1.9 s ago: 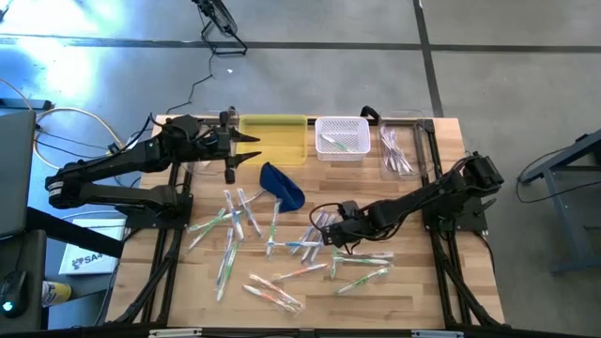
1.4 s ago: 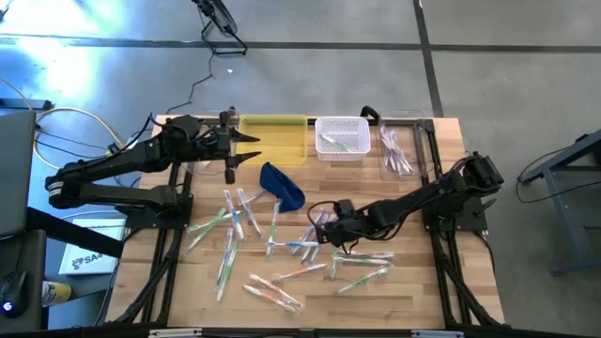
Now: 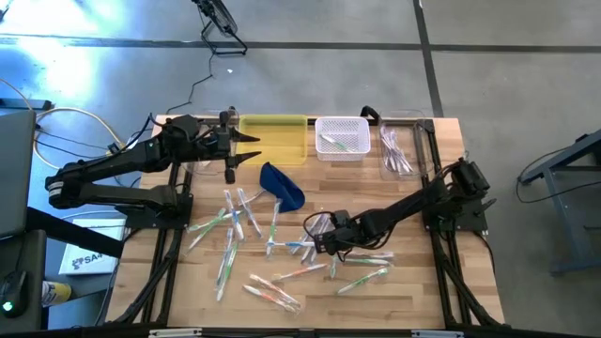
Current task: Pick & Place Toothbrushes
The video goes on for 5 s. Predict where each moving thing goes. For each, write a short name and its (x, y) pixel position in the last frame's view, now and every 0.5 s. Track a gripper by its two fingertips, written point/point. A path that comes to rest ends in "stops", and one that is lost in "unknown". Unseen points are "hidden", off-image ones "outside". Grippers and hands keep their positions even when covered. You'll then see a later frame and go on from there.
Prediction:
green wrapped toothbrush: (336, 254) (336, 254) (336, 254) (336, 254) (337, 254) (337, 250) (333, 234) (329, 218) (328, 203) (329, 190) (333, 183)
robot's left gripper: (260, 140)/(261, 151) (260, 140)/(261, 151) (260, 140)/(261, 151) (260, 140)/(261, 151) (260, 140)/(261, 151) (260, 140)/(261, 152) (260, 142)/(261, 153) (260, 142)/(261, 153) (266, 137)/(268, 147) (292, 146)/(291, 156) (304, 154)/(302, 166)
robot's right gripper: (326, 244)/(333, 243) (333, 245)/(339, 244) (333, 240)/(340, 239) (333, 242)/(339, 241) (335, 241)/(339, 240) (336, 241)/(337, 240) (334, 230)/(334, 230) (328, 211)/(328, 211) (324, 188)/(324, 188) (327, 182)/(327, 181) (330, 179)/(330, 179)

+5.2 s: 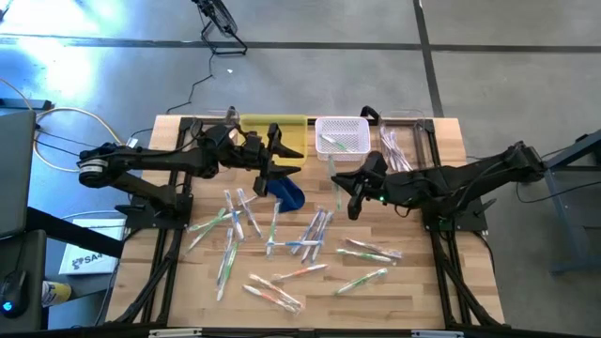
green wrapped toothbrush: (335, 182) (336, 181) (337, 180) (338, 173) (338, 167) (332, 163) (325, 154) (318, 143) (317, 138) (324, 139) (332, 140)
robot's left gripper: (304, 156)/(302, 168) (308, 163)/(305, 175) (332, 165)/(330, 176) (327, 159)/(325, 171) (302, 135)/(299, 148) (299, 128)/(298, 140) (297, 127)/(296, 140) (278, 123)/(277, 136) stops
robot's right gripper: (334, 176)/(334, 176) (335, 175)/(335, 175) (334, 175)/(334, 174) (339, 169)/(339, 168) (337, 162)/(337, 162) (329, 160)/(330, 159) (319, 152)/(320, 151) (312, 141)/(312, 141) (325, 122)/(326, 122) (336, 130)/(336, 130) (337, 135)/(337, 134)

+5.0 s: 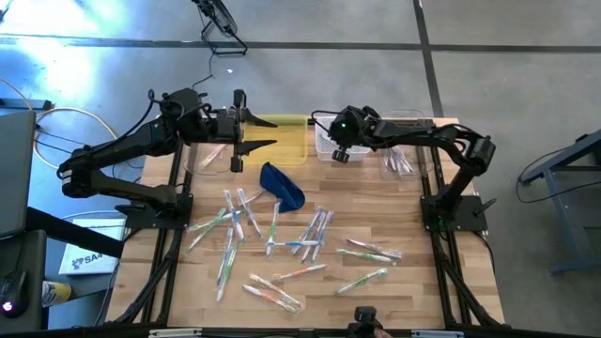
robot's left gripper: (278, 126)/(277, 140) (278, 125)/(278, 139) (278, 125)/(278, 139) (280, 129)/(279, 142) (283, 132)/(282, 145) (270, 125)/(271, 138) (234, 141)/(236, 154) (227, 148)/(228, 160) (230, 159)/(230, 172) (234, 179)/(233, 192) (235, 180)/(232, 192)
robot's right gripper: (337, 135)/(337, 134) (338, 139)/(340, 134) (334, 132)/(337, 126) (325, 150)/(326, 146) (317, 170)/(317, 166) (318, 178)/(318, 173) (319, 173)/(319, 169) (318, 179)/(318, 174) (319, 185)/(319, 180) stops

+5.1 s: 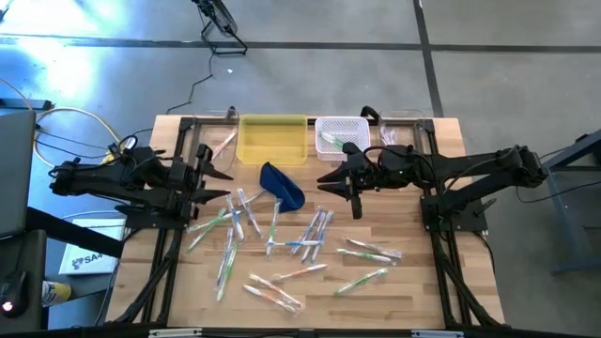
blue wrapped toothbrush: (234, 215) (234, 215) (234, 215) (234, 215) (234, 215) (234, 215) (234, 215) (234, 215) (232, 217) (235, 215) (247, 197)
robot's left gripper: (235, 180)/(232, 192) (249, 187)/(247, 196) (229, 211)/(232, 216) (216, 198)/(222, 202) (216, 200)/(223, 204) (221, 202)/(228, 205) (226, 204)/(234, 208) (231, 206)/(239, 210) (236, 208)/(237, 208) (238, 206)/(238, 206) (248, 188)/(248, 188)

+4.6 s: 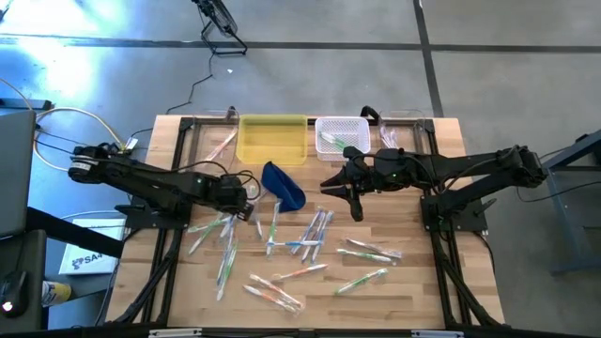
blue wrapped toothbrush: (236, 214) (250, 192) (259, 168) (263, 145) (270, 133) (272, 135) (271, 136) (273, 137) (276, 144) stops
robot's left gripper: (239, 204)/(239, 204) (253, 183)/(253, 183) (266, 162)/(266, 162) (268, 138)/(268, 138) (278, 127)/(278, 127) (280, 133)/(280, 133) (274, 130)/(274, 130) (281, 136)/(281, 136) (280, 132)/(282, 137) (285, 126)/(288, 132) (302, 143)/(303, 153)
robot's right gripper: (322, 190)/(322, 185) (322, 187)/(322, 182) (322, 188)/(322, 183) (322, 189)/(322, 184) (322, 189)/(322, 184) (323, 188)/(323, 184) (326, 159)/(329, 155) (327, 148)/(330, 145) (322, 162)/(324, 158) (321, 174)/(322, 170) (321, 185)/(322, 180)

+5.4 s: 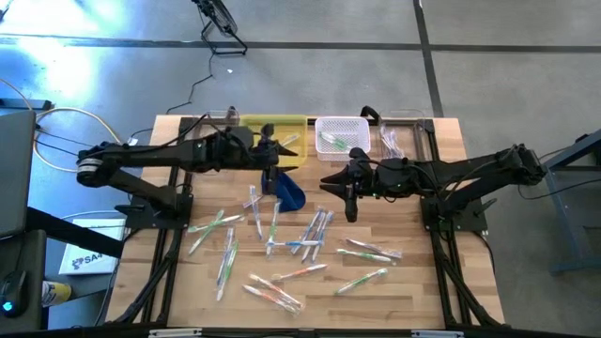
robot's left gripper: (298, 156)/(298, 167) (286, 156)/(286, 168) (277, 156)/(279, 168) (265, 173)/(266, 185) stops
robot's right gripper: (321, 185)/(322, 181) (321, 185)/(322, 181) (323, 189)/(323, 184) (340, 194)/(340, 190) (341, 213)/(341, 209) (342, 215)/(341, 211) (343, 217)/(342, 213) (361, 222)/(362, 218) (361, 230)/(362, 226) (361, 231)/(362, 227) (371, 221)/(373, 216)

